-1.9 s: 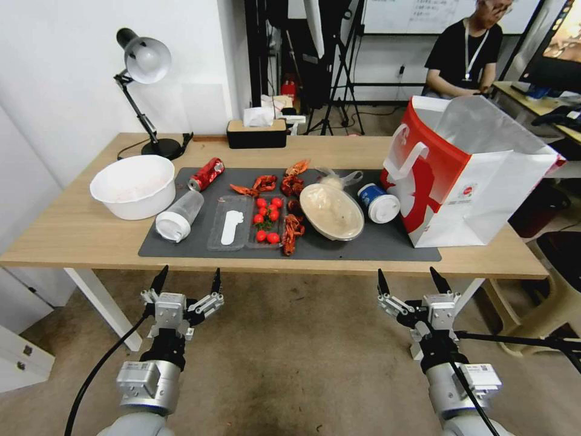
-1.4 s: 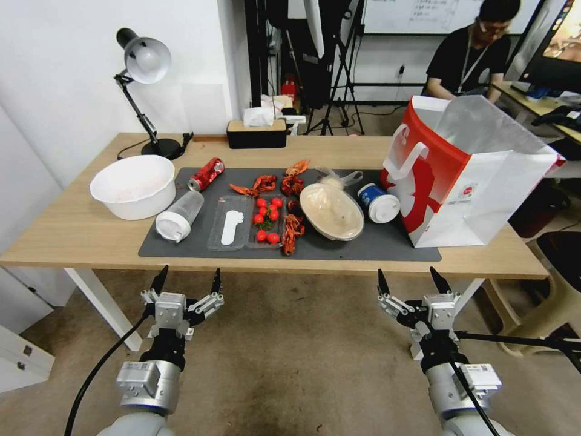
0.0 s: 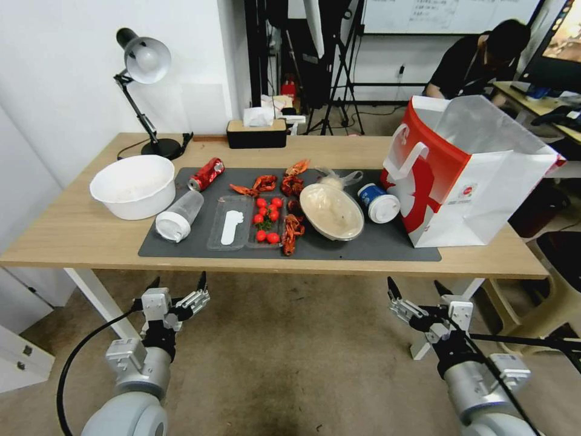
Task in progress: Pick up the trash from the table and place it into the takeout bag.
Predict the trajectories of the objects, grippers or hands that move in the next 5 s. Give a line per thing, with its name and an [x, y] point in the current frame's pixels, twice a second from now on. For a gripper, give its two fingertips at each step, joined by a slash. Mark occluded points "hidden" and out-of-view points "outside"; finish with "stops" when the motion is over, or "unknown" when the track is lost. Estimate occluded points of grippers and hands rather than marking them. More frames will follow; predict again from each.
beige oval bowl: [331, 213] [331, 213] [331, 213] [331, 213] [332, 211] [336, 203] [369, 157] hidden hidden hidden hidden
robot's right gripper: [435, 280]/[390, 275] [412, 264]/[392, 241] [376, 250]/[364, 225] [360, 244]/[347, 220] [347, 237]/[339, 219] [343, 229]/[342, 227] [396, 178]/[396, 178] [464, 112]/[464, 112] [527, 91]/[510, 91] [550, 108]/[498, 106] [498, 121]/[448, 116]

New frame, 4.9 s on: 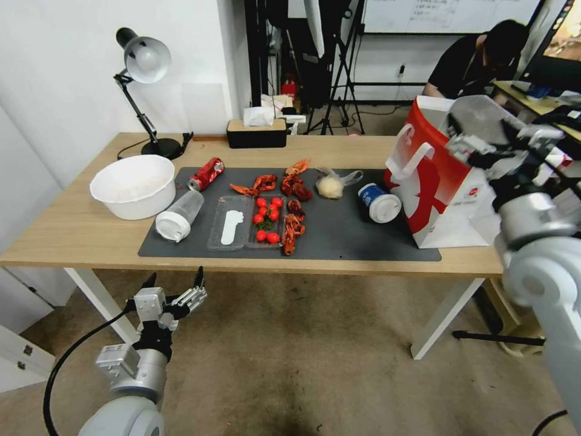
robot's right gripper: [522, 111]/[467, 106] [450, 198]/[403, 202] [438, 265]/[394, 267] [431, 270]/[388, 272] [427, 268]/[384, 271] [419, 249]/[376, 253] [393, 210]/[352, 218] [388, 187]/[349, 196] [393, 187]/[356, 194] [396, 189]/[360, 195] [397, 196]/[361, 201]

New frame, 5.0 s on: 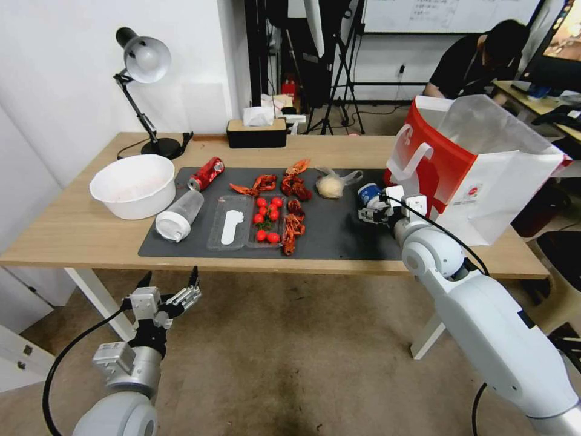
blue paper cup with white lid: [378, 203] [377, 202] [376, 201] [372, 195] [376, 158] [448, 76] [515, 85] hidden hidden hidden hidden
robot's right gripper: [397, 196]/[361, 201] [399, 198]/[362, 203] [391, 200]/[364, 202] [389, 191]/[366, 193] [377, 167]/[353, 174] [483, 76]/[444, 83] [545, 100]/[490, 100] [531, 97]/[471, 98] [466, 118]/[416, 120] [448, 184]/[400, 189] [436, 242]/[390, 244]

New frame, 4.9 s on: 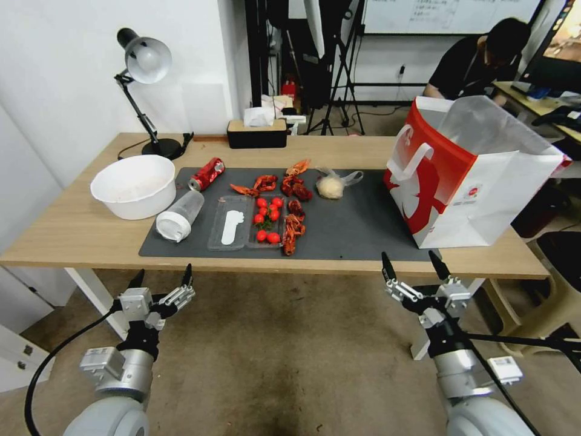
robot's right gripper: [441, 234]/[395, 236] [429, 261]/[383, 262] [410, 250]/[367, 253] [372, 208]/[332, 215] [358, 187]/[322, 194] [354, 181]/[320, 185] [354, 183]/[321, 186] [353, 188]/[322, 189] [351, 185]/[320, 187] [351, 183]/[320, 186] [346, 181]/[317, 185]

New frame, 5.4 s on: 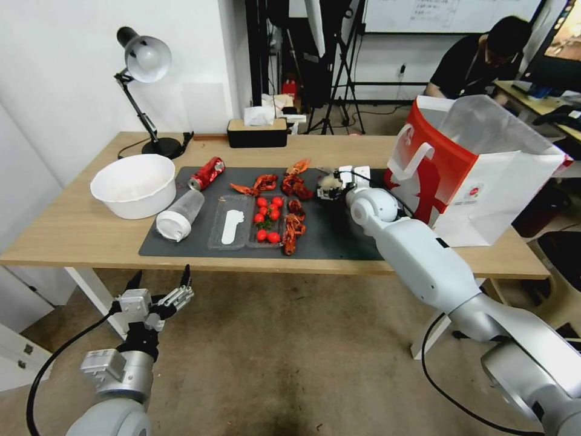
bun in a plastic bag: [333, 183] [340, 175] [359, 158] [430, 104] [487, 61] hidden hidden hidden hidden hidden hidden
robot's left gripper: [142, 271]/[188, 265] [143, 271]/[189, 265] [145, 270]/[190, 265] [144, 270]/[190, 264] [144, 270]/[191, 265] [147, 268]/[194, 263] [146, 268]/[193, 263] [145, 267]/[192, 262] [141, 267]/[189, 261] [143, 266]/[189, 261] [140, 236]/[182, 232]
robot's right gripper: [347, 184]/[320, 187] [338, 185]/[325, 186] [340, 175]/[337, 175] [356, 142]/[352, 143] [492, 70]/[483, 72] [515, 101]/[476, 104] [520, 110]/[464, 112] [514, 105]/[459, 108] [454, 111]/[406, 115] [449, 211]/[404, 212] [431, 268]/[388, 266]

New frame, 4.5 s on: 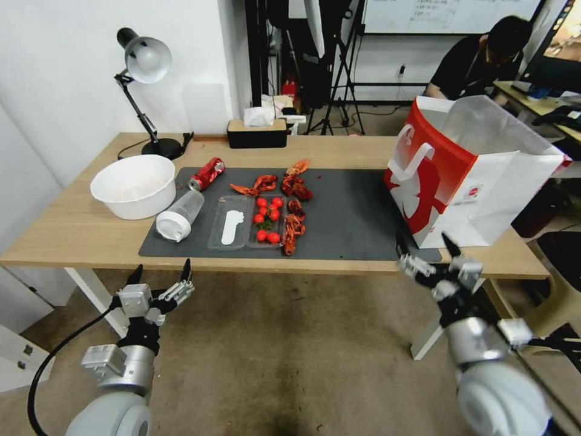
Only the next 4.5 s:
clear plastic cup with white lid: [180, 216] [180, 216] [180, 216] [180, 215] [184, 213] [195, 198] [238, 158] [326, 122] [405, 94] [445, 98]
robot's left gripper: [143, 266]/[189, 261] [140, 236]/[182, 232] [145, 209]/[184, 205] [155, 213]/[191, 210] [167, 222]/[195, 219] [180, 207]/[204, 205] [229, 159]/[251, 163] [313, 119]/[336, 126] [381, 96]/[407, 106] [426, 90]/[449, 111]
robot's right gripper: [449, 211]/[404, 212] [431, 268]/[388, 266] [428, 270]/[385, 269] [426, 271]/[383, 271] [426, 273]/[383, 273] [425, 273]/[382, 272] [422, 270]/[378, 271] [423, 271]/[378, 272] [426, 273]/[380, 274] [429, 275]/[383, 275]

